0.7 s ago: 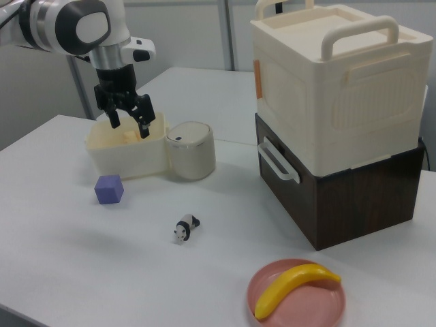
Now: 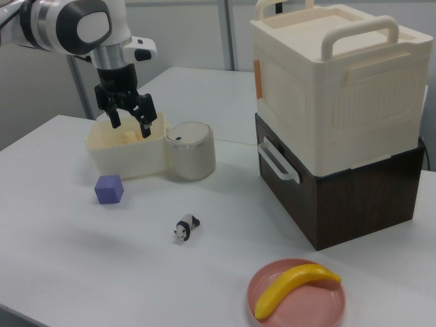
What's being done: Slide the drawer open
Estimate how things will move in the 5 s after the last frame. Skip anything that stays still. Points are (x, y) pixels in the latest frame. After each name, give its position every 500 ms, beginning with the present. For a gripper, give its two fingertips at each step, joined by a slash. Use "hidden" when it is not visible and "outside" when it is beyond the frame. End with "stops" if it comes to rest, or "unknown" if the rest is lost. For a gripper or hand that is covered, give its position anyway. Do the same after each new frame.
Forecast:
wooden drawer with white handle: (305, 159) (305, 159) (305, 159) (305, 159) (305, 159) (304, 160) (300, 161) (296, 163) (283, 167) (268, 172) (268, 172)
gripper: (147, 136)/(119, 128) (147, 137)/(119, 129) (156, 162)/(128, 155) (170, 179)/(141, 175) (193, 165)/(170, 162) (249, 161)/(224, 169) (273, 155)/(251, 164) (272, 157)/(251, 166) (229, 167)/(209, 174) (220, 152)/(199, 159) (176, 135)/(149, 132)

